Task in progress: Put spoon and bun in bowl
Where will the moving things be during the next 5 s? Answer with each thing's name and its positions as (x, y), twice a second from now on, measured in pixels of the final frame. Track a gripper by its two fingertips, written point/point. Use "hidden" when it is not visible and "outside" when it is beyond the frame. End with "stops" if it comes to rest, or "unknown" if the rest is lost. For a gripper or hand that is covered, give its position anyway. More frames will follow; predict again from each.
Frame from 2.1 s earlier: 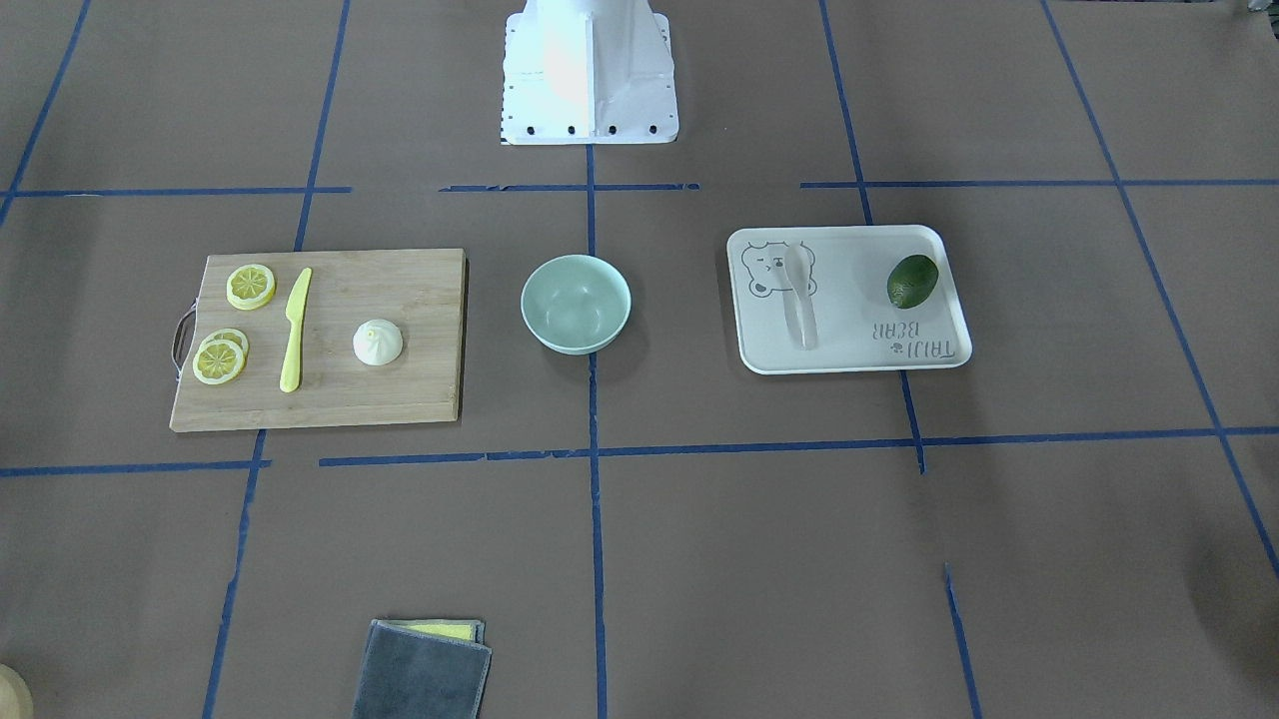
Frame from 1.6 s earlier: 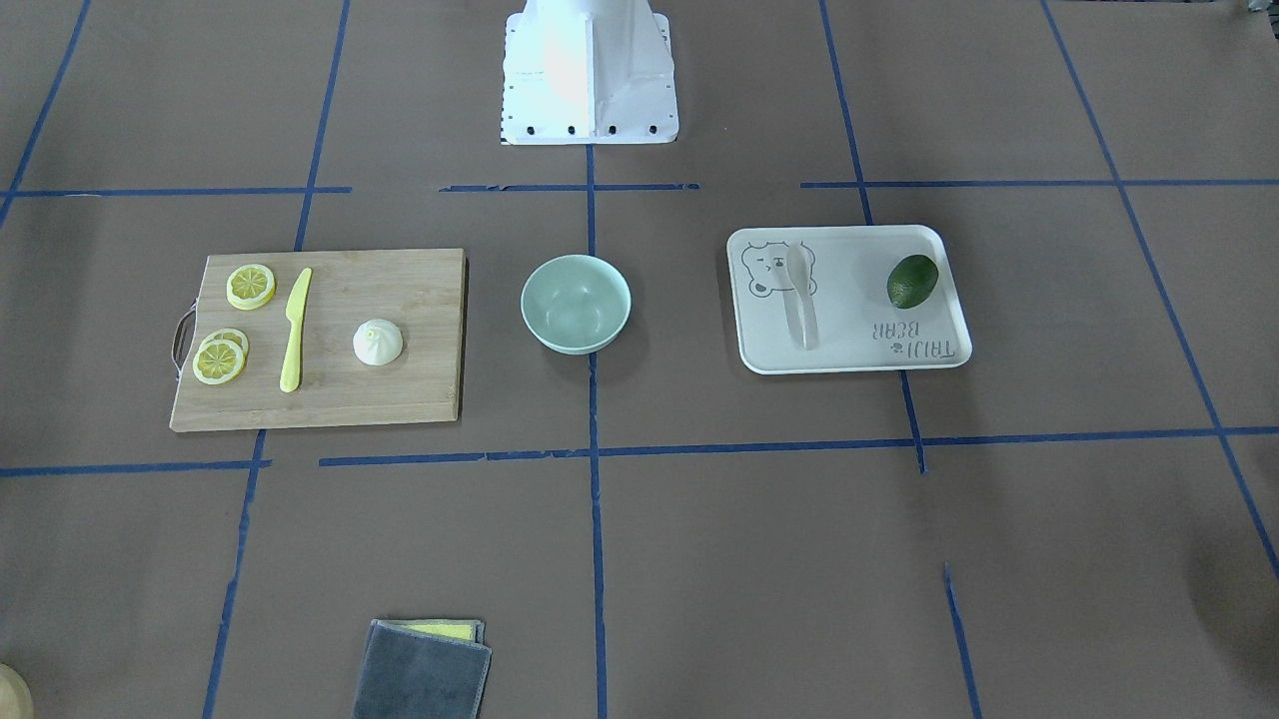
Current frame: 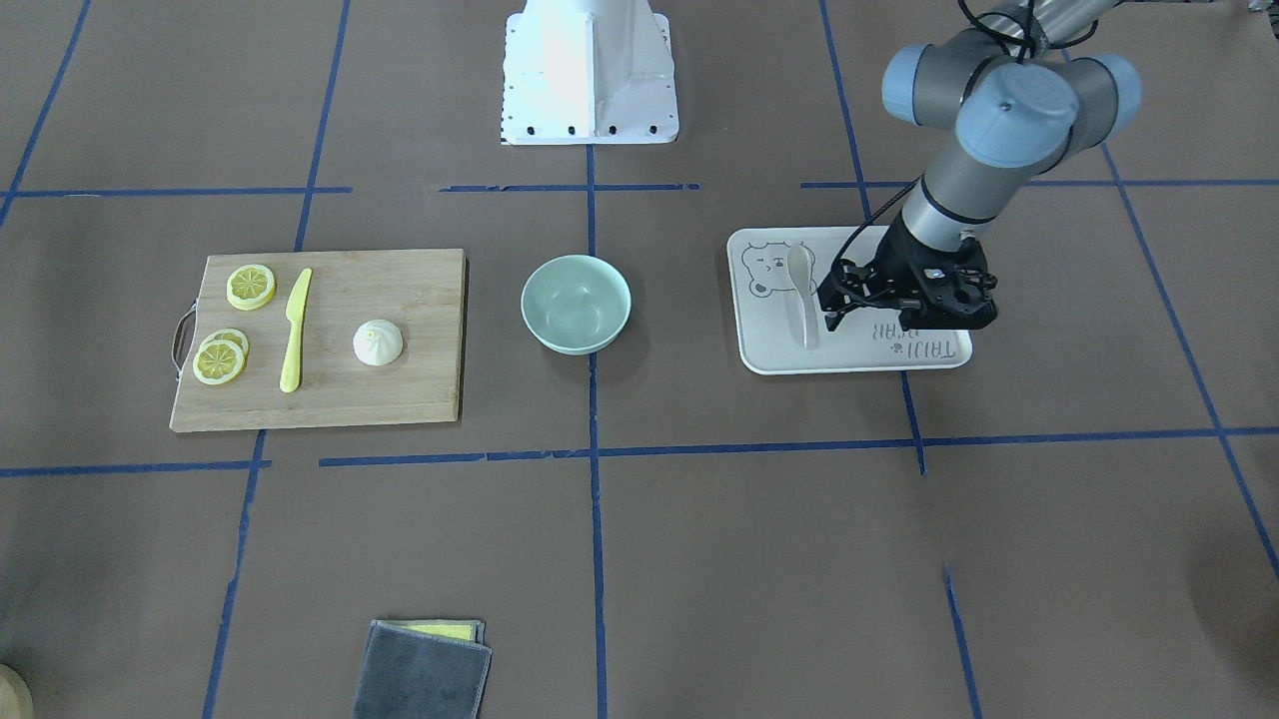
white spoon: (799, 294) (799, 294) (799, 294) (799, 294) (798, 293) (795, 292) (765, 291) (697, 290) (684, 290) (671, 291) (657, 293)
robot's left gripper: (871, 322)/(807, 323) (840, 318)/(784, 320) (828, 314)/(780, 316) (820, 314)/(784, 316) (810, 314)/(793, 315) (808, 301)/(796, 302) (765, 310)/(752, 311) (696, 322)/(685, 324) (683, 319)/(672, 321) (680, 317)/(669, 319) (672, 319)/(661, 322)
robot's right gripper: outside (34, 309)/outside (126, 307)/(46, 313) (163, 300)/(85, 306) (185, 301)/(107, 306) (241, 307)/(163, 309) (369, 311)/(295, 312) (401, 336)/(330, 334) (400, 348)/(330, 344) (407, 345)/(344, 342) (394, 345)/(377, 345)

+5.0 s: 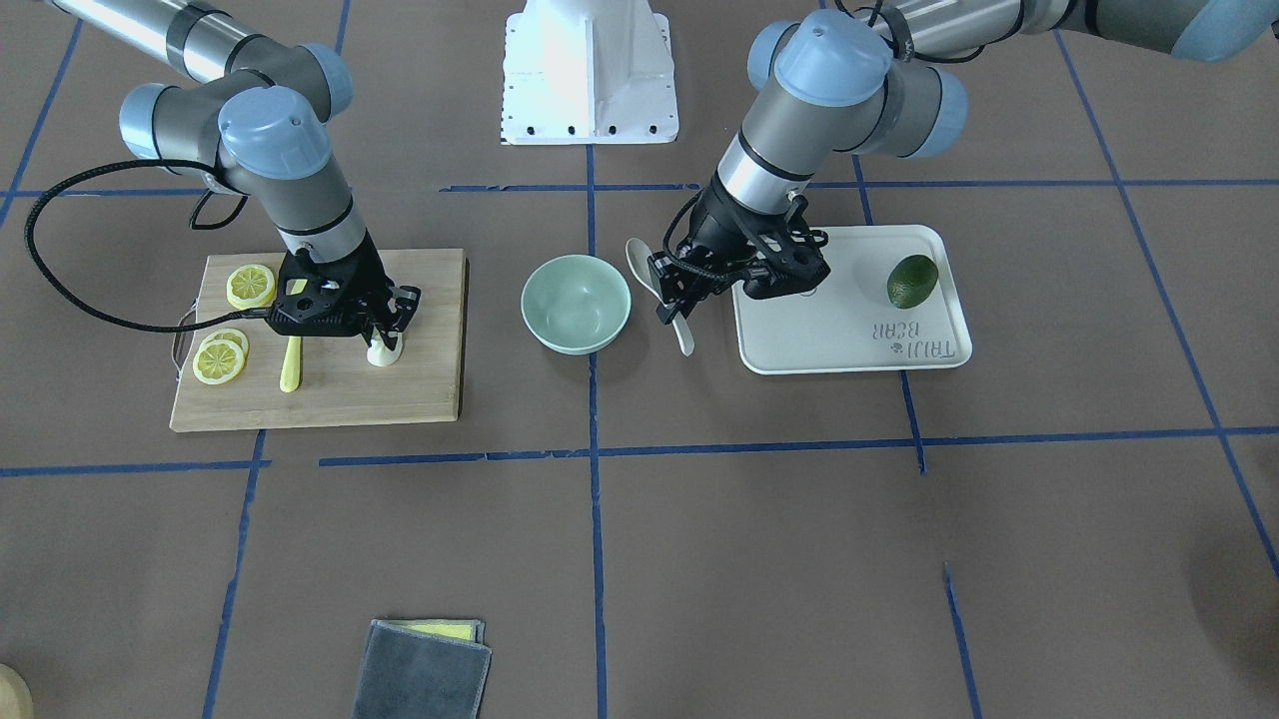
white spoon: (659, 292) (634, 307) (608, 322) (587, 324) stops
round white bun: (382, 346) (383, 346) (385, 346) (403, 346) (459, 338) (538, 326) (564, 316) (558, 306) (558, 315) stops
robot's left gripper: (675, 319)/(664, 321) (639, 335)/(629, 337) (627, 340)/(617, 342) (639, 333)/(602, 337) (725, 329)/(658, 332) (849, 350)/(772, 348) (915, 367)/(833, 365) (970, 374)/(884, 368) (1033, 384)/(944, 374) (1092, 388)/(1000, 375) (1221, 375)/(1129, 358)
robot's right gripper: (395, 346)/(374, 345) (395, 339)/(383, 339) (394, 341)/(386, 341) (403, 343)/(394, 343) (473, 338)/(464, 339) (555, 333)/(547, 334) (582, 314)/(570, 315) (607, 304)/(552, 309) (617, 298)/(547, 304) (617, 299)/(547, 305) (574, 312)/(499, 314)

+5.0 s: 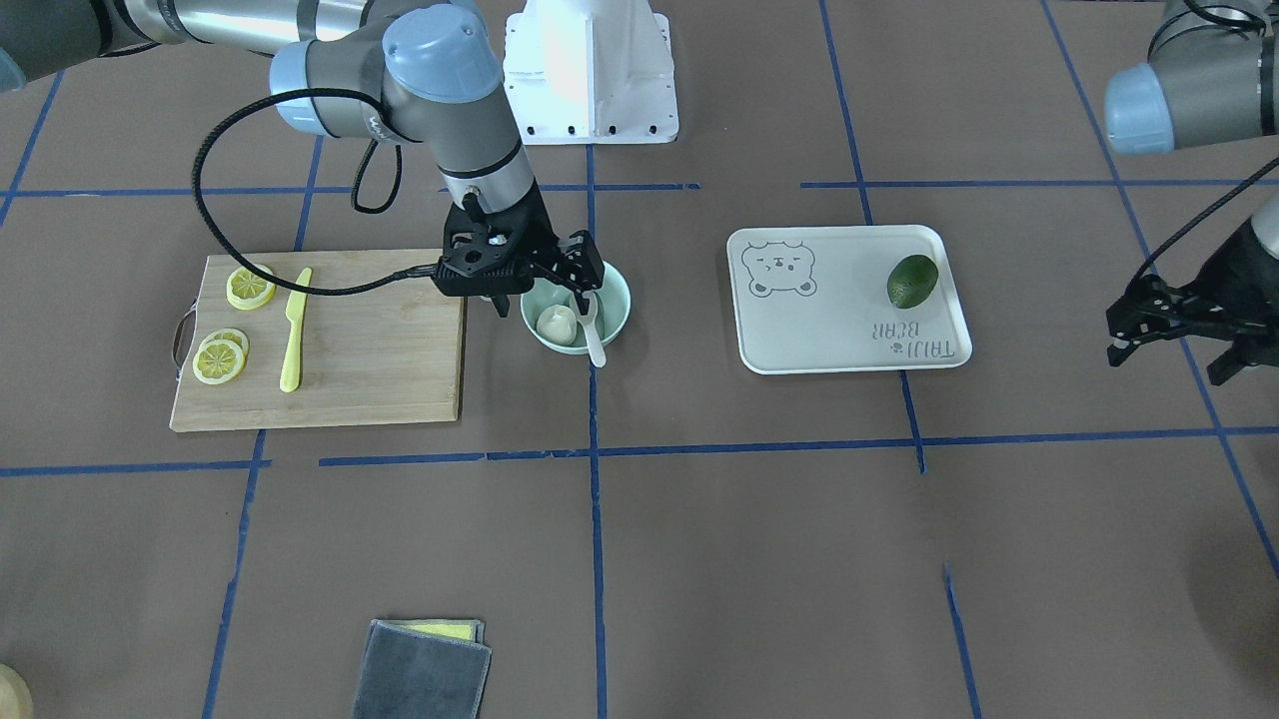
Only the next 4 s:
robot's left gripper: (1205, 376)/(1114, 359) outside outside outside outside outside outside outside outside
robot's right gripper: (581, 312)/(507, 314) (414, 313)/(332, 319) (93, 324)/outside outside outside outside outside stops

